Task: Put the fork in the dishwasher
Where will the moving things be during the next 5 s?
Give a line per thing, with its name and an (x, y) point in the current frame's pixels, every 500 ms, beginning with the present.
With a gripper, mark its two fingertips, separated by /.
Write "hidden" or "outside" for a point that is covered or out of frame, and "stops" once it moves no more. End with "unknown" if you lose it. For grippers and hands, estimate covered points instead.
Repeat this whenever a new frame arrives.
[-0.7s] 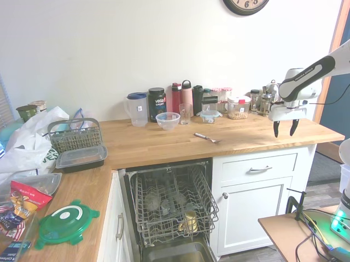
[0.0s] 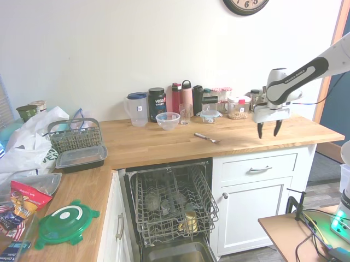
metal fork: (207, 138) (207, 138) (207, 138) (207, 138) (207, 138) (207, 138) (206, 138) (205, 138) (203, 138) (202, 143) (200, 161)
robot gripper: (260, 138)/(275, 136) (236, 136)/(250, 133) (215, 135)/(228, 132) (204, 138)/(216, 135) (200, 141)/(212, 138) (201, 140)/(209, 138) (202, 139)/(207, 137) (202, 138)/(205, 137) (201, 138)/(203, 137) (199, 143)/(202, 142) (196, 160)/(199, 159)

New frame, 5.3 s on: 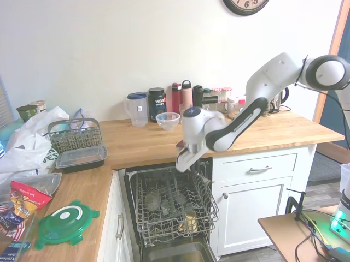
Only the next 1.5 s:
metal fork: (199, 175) (186, 196) (181, 200) (180, 202)
robot gripper: (194, 174)/(196, 172) (181, 195)/(184, 193) (178, 200)/(182, 197) (173, 202)/(181, 196)

